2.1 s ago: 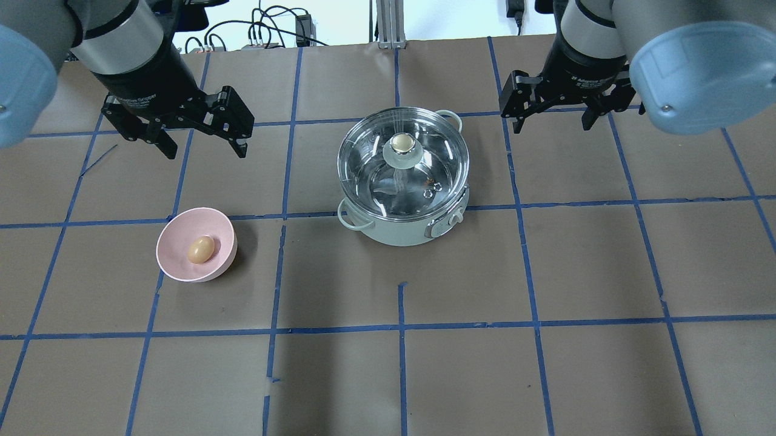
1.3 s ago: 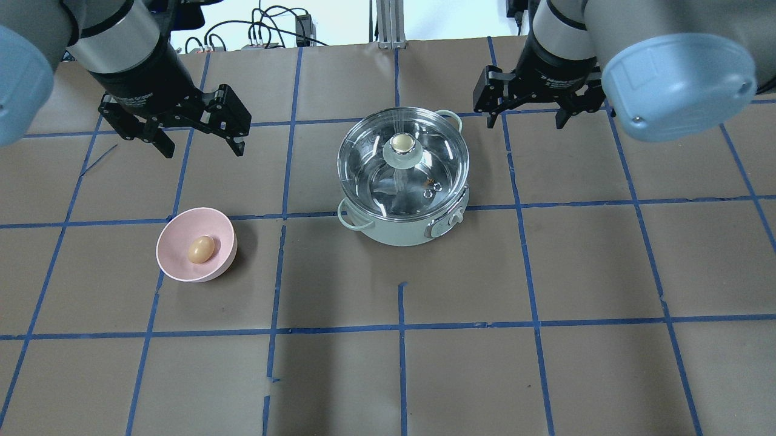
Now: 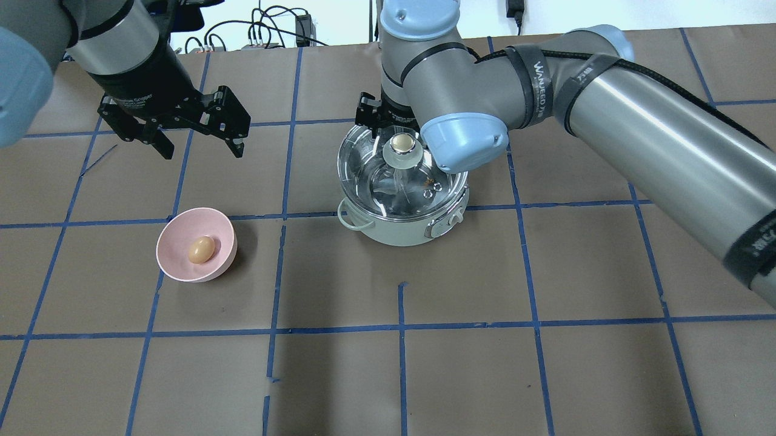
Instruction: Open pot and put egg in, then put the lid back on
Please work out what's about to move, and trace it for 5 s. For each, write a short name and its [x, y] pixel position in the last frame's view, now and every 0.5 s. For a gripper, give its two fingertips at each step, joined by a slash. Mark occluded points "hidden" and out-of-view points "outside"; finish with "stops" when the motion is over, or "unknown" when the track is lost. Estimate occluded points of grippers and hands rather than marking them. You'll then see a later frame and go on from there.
glass pot lid: [403, 161] [398, 160] [409, 153] [487, 139] [572, 142] [591, 164] [592, 167] stops
robot's left gripper: [174, 154]/[238, 152] [175, 155]/[239, 153] [175, 155]/[239, 152] [160, 157]/[222, 155] [133, 191]/[187, 189] [157, 222]/[202, 222] [176, 242]/[218, 242] [178, 248]/[220, 248] [179, 251]/[221, 251] stops
robot's right gripper: [377, 133]/[425, 143] [378, 141]/[413, 149] [389, 134]/[417, 139] [457, 109]/[490, 114] [563, 118]/[600, 121] [572, 140]/[609, 142] [572, 142]/[609, 144] stops

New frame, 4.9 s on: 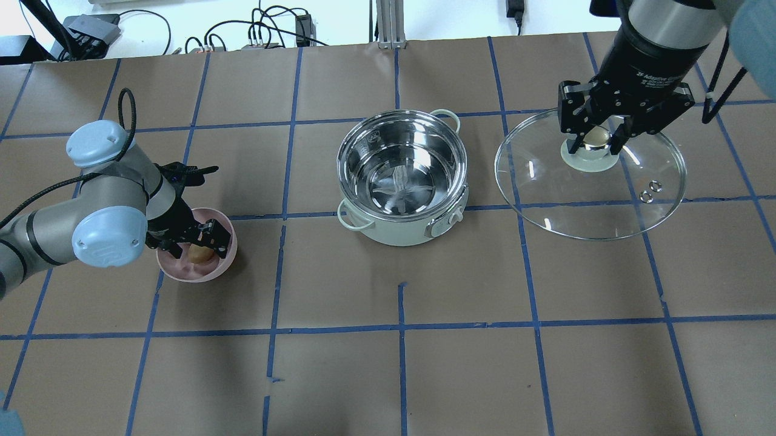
brown egg: [201, 249] [203, 252] [204, 253] [203, 252] [201, 249] [199, 246] [194, 238] [198, 214] [280, 178] [388, 166] [400, 189]
robot's left gripper: [182, 255]/[223, 254] [189, 256]/[219, 255] [196, 257]/[215, 256] [195, 256]/[214, 256] [195, 256]/[214, 255] [195, 255]/[214, 255] [183, 238]/[203, 238] [190, 212]/[212, 212] [297, 159]/[320, 158] [383, 168]/[405, 167] [378, 168]/[409, 168]

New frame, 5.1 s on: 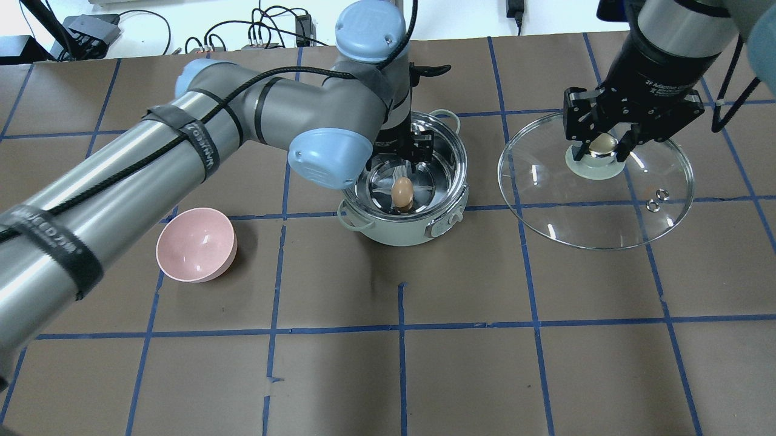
glass pot lid: [597, 180] [589, 179] [570, 167] [507, 156] [441, 146] [415, 147] [401, 155] stops
brown egg: [401, 193] [400, 191] [401, 191] [403, 202] [406, 212] stops
robot's left gripper: [371, 166]/[406, 167] [273, 163]/[332, 167] [216, 166]/[279, 166] [196, 158]/[260, 157] stops
robot's right gripper: [575, 153]/[613, 155] [570, 154]/[608, 156] [542, 138]/[578, 142] [443, 119]/[474, 125] [416, 119]/[447, 125] [391, 126]/[419, 133] [384, 137]/[411, 143] [381, 140]/[408, 146] stops

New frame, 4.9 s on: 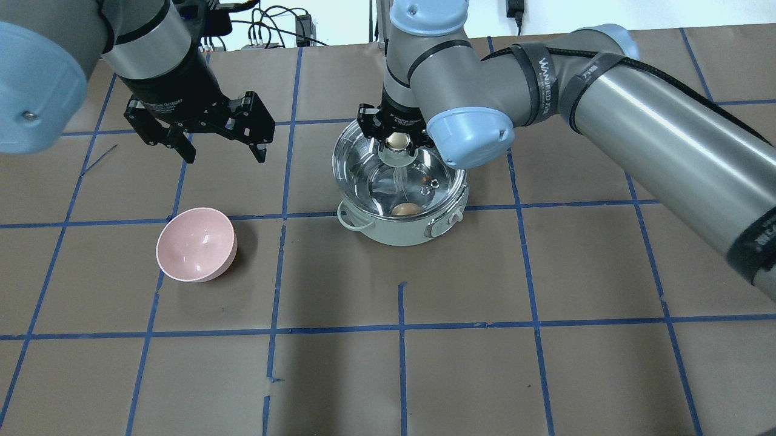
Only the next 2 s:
robot's right gripper: [385, 145]/[411, 149] [385, 143]/[411, 148] [386, 143]/[412, 148] [381, 138]/[418, 145] [415, 103]/[461, 114]

